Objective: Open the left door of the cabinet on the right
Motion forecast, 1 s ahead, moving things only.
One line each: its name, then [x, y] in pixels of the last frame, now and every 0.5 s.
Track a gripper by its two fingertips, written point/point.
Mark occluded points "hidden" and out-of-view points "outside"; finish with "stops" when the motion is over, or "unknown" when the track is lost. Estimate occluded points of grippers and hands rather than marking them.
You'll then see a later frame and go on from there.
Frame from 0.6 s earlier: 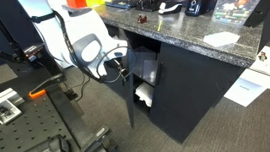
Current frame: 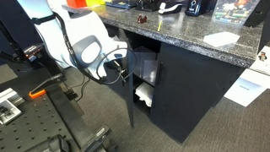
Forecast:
gripper: [127, 81]/[118, 73] [123, 64]/[112, 55] unknown

